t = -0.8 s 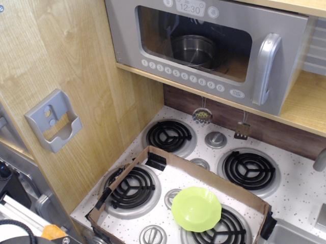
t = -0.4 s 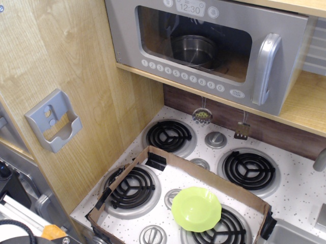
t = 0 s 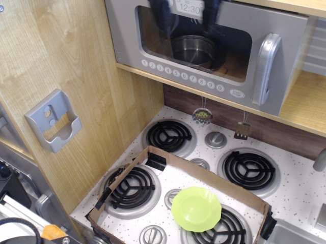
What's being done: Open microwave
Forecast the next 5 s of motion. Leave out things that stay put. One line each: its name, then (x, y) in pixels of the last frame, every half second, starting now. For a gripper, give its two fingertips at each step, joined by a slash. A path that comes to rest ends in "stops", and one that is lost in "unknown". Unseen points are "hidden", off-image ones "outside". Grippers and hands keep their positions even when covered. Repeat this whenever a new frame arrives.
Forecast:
gray microwave door: (202, 49) (202, 49) (202, 49) (202, 49) (202, 49) (200, 51) (195, 56) (192, 61) stops
black robot gripper: (164, 33)/(208, 33) (203, 59)/(248, 66) (231, 80)/(275, 91) (236, 75)/(280, 86) (239, 68)/(278, 77) (239, 76)/(267, 82) (232, 95)/(254, 99) (245, 114)/(270, 120) (281, 134)/(310, 144) outside outside

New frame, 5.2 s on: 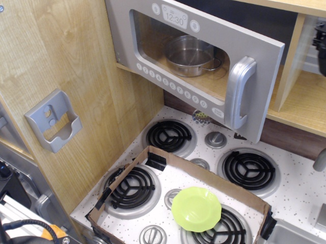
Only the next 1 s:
gray microwave door: (192, 62) (174, 71) (156, 81)
black robot gripper: (325, 77)/(325, 88) (263, 91)/(280, 103) (201, 106)/(234, 118)

